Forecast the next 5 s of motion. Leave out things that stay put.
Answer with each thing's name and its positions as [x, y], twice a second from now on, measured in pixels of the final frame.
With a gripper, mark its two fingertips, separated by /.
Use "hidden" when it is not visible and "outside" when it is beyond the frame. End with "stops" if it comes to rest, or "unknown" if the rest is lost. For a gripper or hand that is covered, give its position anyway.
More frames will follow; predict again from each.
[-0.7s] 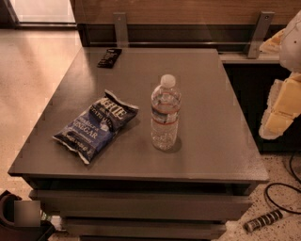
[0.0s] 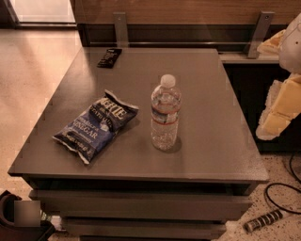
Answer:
clear plastic water bottle: [166, 114] [166, 114] [166, 114] [166, 114] [166, 114] [166, 114] [166, 117] [164, 118] [164, 118] [163, 111] [163, 89]
robot gripper: [259, 49]/[263, 137] [247, 64]/[249, 144] [227, 78]/[231, 152] [204, 78]/[209, 149] [188, 77]/[193, 147] [173, 80]/[173, 141] [158, 90]/[158, 122] [156, 92]/[157, 119] [155, 93]/[156, 119] [155, 86]/[155, 110] [156, 64]/[155, 83]

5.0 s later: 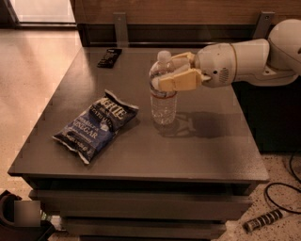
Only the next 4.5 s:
clear plastic water bottle: [163, 89] [154, 64] [144, 38] [146, 18] [145, 21] [135, 36] [131, 42] stops
robot gripper: [156, 64]/[155, 83] [147, 41]/[145, 56] [137, 19]/[135, 28] [138, 2]/[136, 8] [135, 6]/[133, 12] [126, 19]/[124, 26] [121, 24]/[120, 31] [119, 24]/[118, 32] stops

